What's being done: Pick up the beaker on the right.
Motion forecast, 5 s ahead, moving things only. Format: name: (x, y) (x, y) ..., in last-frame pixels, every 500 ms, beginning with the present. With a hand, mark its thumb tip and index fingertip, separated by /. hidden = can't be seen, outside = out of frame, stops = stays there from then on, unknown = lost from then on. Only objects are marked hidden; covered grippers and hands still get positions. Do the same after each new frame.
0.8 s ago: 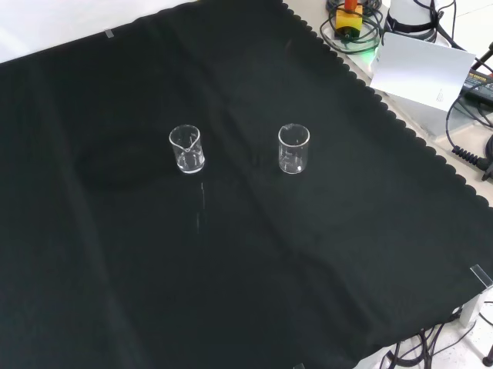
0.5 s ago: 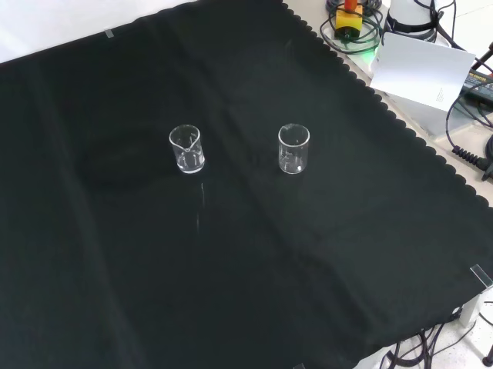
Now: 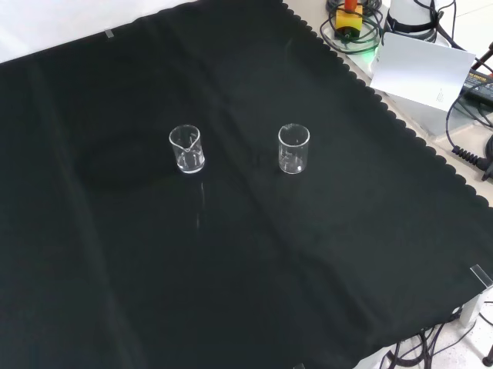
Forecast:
white and black robot hand: outside outside outside outside (217, 37)/(161, 25) (203, 51)/(143, 38) (204, 86)/(144, 82) (205, 115)/(146, 119) (209, 121)/(149, 127) (211, 127)/(152, 136) (210, 134)/(154, 143)

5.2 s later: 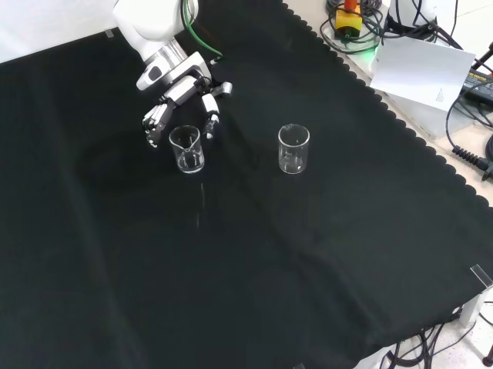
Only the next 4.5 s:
clear glass beaker with spout: (187, 149) (187, 149) (187, 149) (187, 149) (188, 148) (189, 148) (195, 139) (186, 118) (189, 102) (199, 88)
white and black robot hand: (209, 137)/(154, 145) (209, 140)/(156, 149) (209, 144)/(159, 153) (209, 147)/(162, 155) (209, 148)/(165, 156) (210, 150)/(168, 156) (216, 144)/(173, 145) (209, 125)/(164, 124) (213, 108)/(167, 109) (223, 94)/(176, 98)

